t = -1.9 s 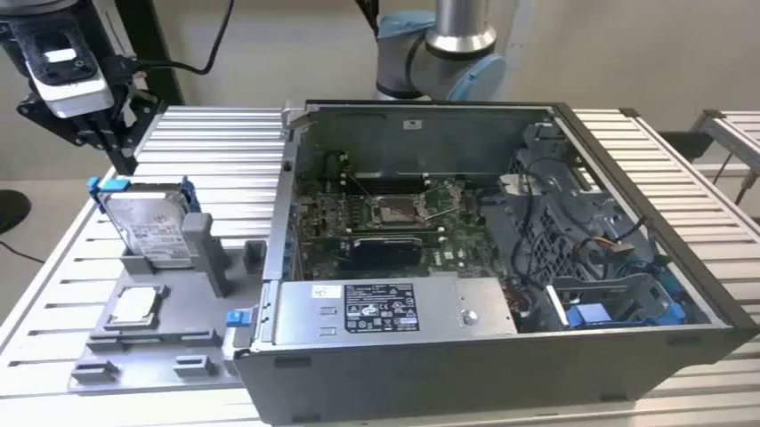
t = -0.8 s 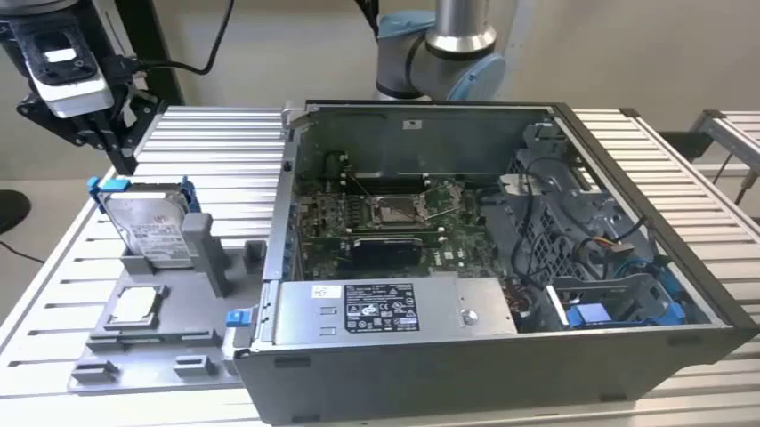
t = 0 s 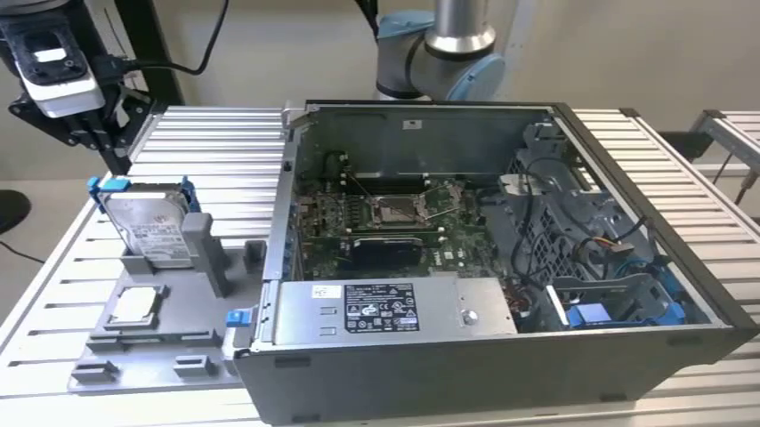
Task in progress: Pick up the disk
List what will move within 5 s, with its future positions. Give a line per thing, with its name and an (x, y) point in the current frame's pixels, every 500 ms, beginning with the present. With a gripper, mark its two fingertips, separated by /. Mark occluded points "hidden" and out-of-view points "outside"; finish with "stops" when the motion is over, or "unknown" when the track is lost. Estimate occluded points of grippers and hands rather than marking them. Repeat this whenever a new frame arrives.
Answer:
black robot gripper: (120, 174)/(126, 173) (109, 174)/(115, 173) (106, 174)/(111, 173) stops

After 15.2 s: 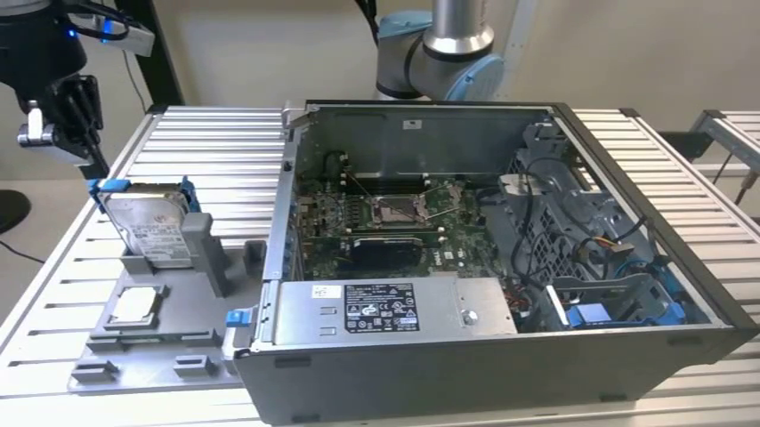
black robot gripper: (96, 178)/(101, 174) (101, 178)/(105, 174) (104, 178)/(107, 174) (104, 178)/(109, 174) (103, 181)/(111, 171) (99, 187)/(114, 165) (97, 191)/(116, 162) (98, 193)/(117, 163) (100, 197)/(119, 167) (102, 201)/(120, 172) (104, 205)/(122, 176)

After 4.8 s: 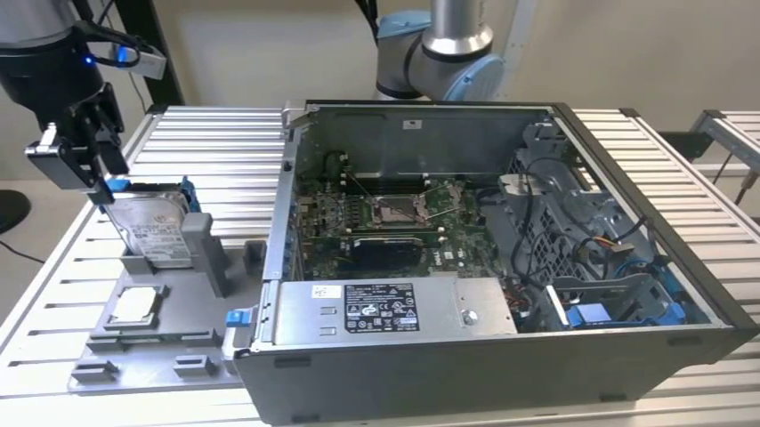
black robot gripper: (103, 204)/(121, 174) (106, 207)/(123, 178) (108, 211)/(125, 181) (111, 214)/(127, 185) (113, 218)/(129, 188) (116, 220)/(131, 191) (118, 223)/(133, 193) stops

